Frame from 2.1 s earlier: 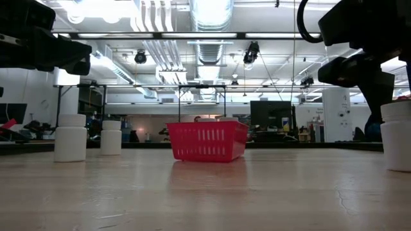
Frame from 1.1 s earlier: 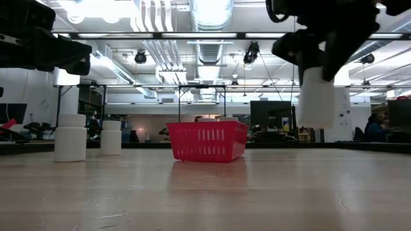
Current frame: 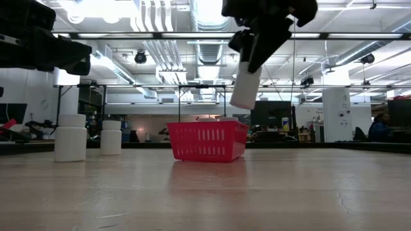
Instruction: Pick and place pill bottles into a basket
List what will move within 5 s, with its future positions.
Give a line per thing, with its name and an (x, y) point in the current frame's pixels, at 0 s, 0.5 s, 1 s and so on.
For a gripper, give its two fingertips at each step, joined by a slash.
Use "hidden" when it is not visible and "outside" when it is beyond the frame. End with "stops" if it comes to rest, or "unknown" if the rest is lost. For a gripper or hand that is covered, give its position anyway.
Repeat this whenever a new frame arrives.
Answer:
white pill bottle: (246, 85) (229, 102) (228, 114) (228, 120) (230, 120) (232, 123) (233, 128) (234, 134) (235, 137) stops
red plastic basket: (207, 141) (207, 141) (208, 141) (208, 141) (209, 141) (211, 141) (214, 141) (217, 141) stops
robot's right gripper: (250, 72)/(243, 76) (232, 88)/(226, 91) (228, 105)/(222, 106) (230, 107)/(224, 107) (231, 108)/(225, 107) (237, 110)/(230, 110) (238, 112)/(231, 112) (239, 113)/(232, 112) (239, 113)/(232, 112) (225, 110)/(219, 109) (186, 69)/(181, 74)

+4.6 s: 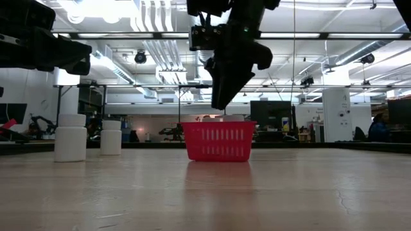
robot's right gripper: (221, 109)/(216, 108) (185, 63)/(181, 68) (180, 42)/(175, 49) outside/(197, 4) outside (233, 1)/(231, 4) (234, 9)/(232, 12) (269, 10)/(266, 13) (309, 0)/(305, 4) (321, 13)/(316, 16) (332, 22)/(328, 25)

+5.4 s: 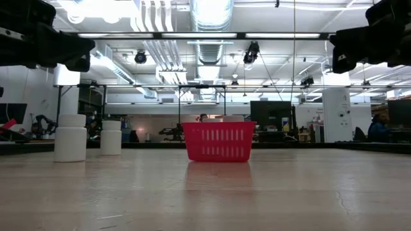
robot's left gripper: (93, 50)/(93, 50) (99, 60)/(99, 60) (113, 64)/(107, 62) (124, 52)/(112, 46) (140, 48)/(127, 41) (124, 38)/(101, 29) (120, 36)/(92, 25) (78, 51)/(8, 16) (55, 56)/outside (33, 67)/outside (27, 86)/outside

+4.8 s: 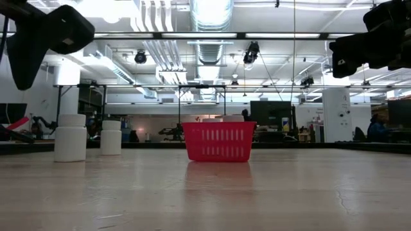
white pill bottle: hidden hidden hidden hidden hidden hidden hidden hidden (125, 76) (169, 94) (197, 85)
robot's left gripper: (30, 74)/outside (27, 90)/outside (7, 125)/outside outside outside outside outside (71, 112)/(35, 103) (145, 77)/(128, 69) (190, 99)/(178, 98) (210, 87)/(202, 86)

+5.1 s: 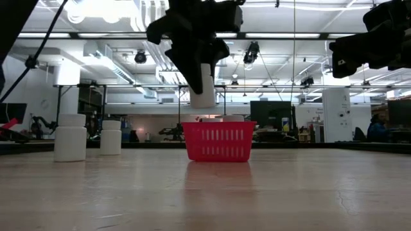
white pill bottle: (202, 86) (205, 94) (206, 105) (207, 107) (207, 109) (206, 114) (208, 119) (206, 122) stops
robot's left gripper: (213, 88)/(205, 88) (218, 95)/(211, 96) (219, 105)/(212, 106) (223, 103)/(216, 105) (221, 105)/(215, 107) (221, 109)/(215, 111) (221, 117)/(215, 120) (220, 119)/(214, 123) (219, 121)/(212, 126) (219, 121)/(211, 126) (222, 120)/(209, 126)

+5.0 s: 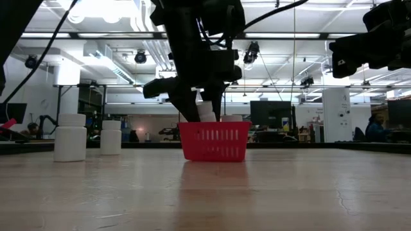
white pill bottle: (207, 123) (208, 126) (209, 137) stops
robot's left gripper: (222, 120)/(209, 126) (222, 119)/(208, 126) (229, 115)/(212, 125) (230, 112)/(213, 123) (227, 97)/(213, 111) (207, 73)/(196, 84) (157, 56)/(138, 50) (115, 101)/(93, 97) (111, 116)/(89, 114) (110, 119)/(87, 118) (97, 132)/(72, 133)

